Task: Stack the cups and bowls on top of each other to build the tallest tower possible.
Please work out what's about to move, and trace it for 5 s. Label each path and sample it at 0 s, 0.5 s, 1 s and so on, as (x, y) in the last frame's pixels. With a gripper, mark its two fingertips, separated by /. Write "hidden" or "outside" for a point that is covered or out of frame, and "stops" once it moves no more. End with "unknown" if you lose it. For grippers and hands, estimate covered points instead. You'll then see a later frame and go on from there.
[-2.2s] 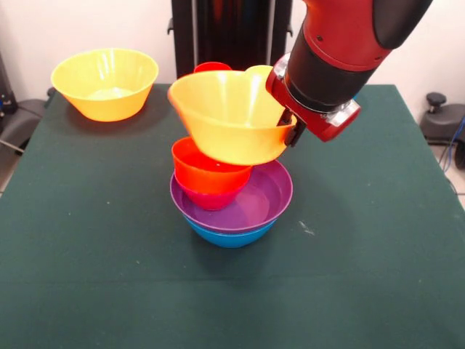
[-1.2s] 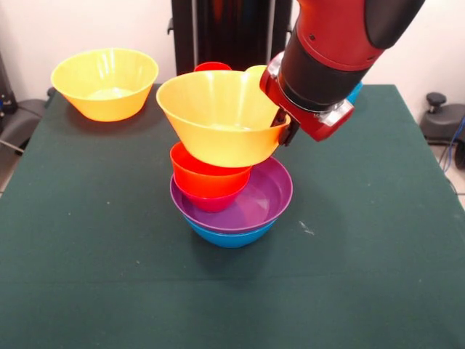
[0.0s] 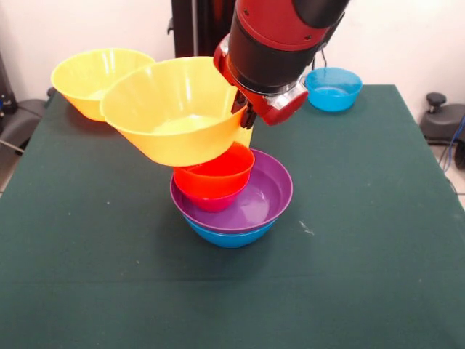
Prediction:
large yellow bowl: (176, 111) (175, 111) (174, 118) (181, 120) (190, 121) (193, 121) (196, 121) (200, 121) stops
gripper: (240, 123)/(240, 123) (239, 124)/(239, 124) (236, 134)/(236, 134) (241, 137)/(241, 137) (250, 138)/(250, 138) (252, 139)/(252, 139) (252, 146)/(252, 146) (260, 146)/(260, 146) stops

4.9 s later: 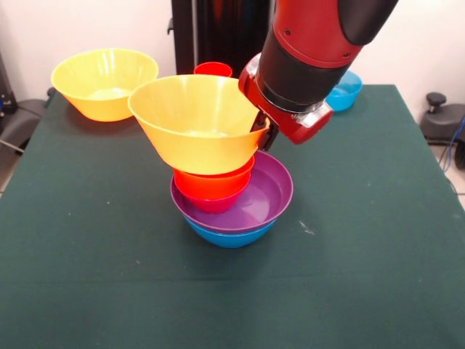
large yellow bowl: (201, 123) (201, 125) (202, 125) (202, 124) (211, 124) stops
gripper: (258, 145)/(258, 145) (256, 149)/(256, 149) (258, 146)/(258, 146) (261, 147)/(261, 147) (274, 157)/(252, 134) (274, 155)/(252, 132) (275, 153)/(253, 130) (279, 142)/(255, 118) (290, 134)/(263, 110) (314, 127)/(280, 102) (379, 131)/(339, 107)

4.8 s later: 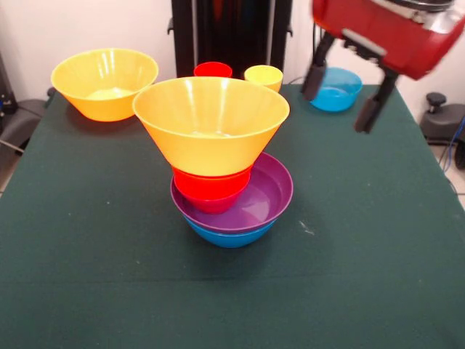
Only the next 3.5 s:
gripper: (355, 128)/(317, 103) (412, 145)/(373, 120) (419, 158)/(384, 133) (404, 156)/(373, 131) (398, 160)/(368, 135) (398, 162)/(368, 137) (395, 170)/(364, 145) (385, 175)/(353, 150)

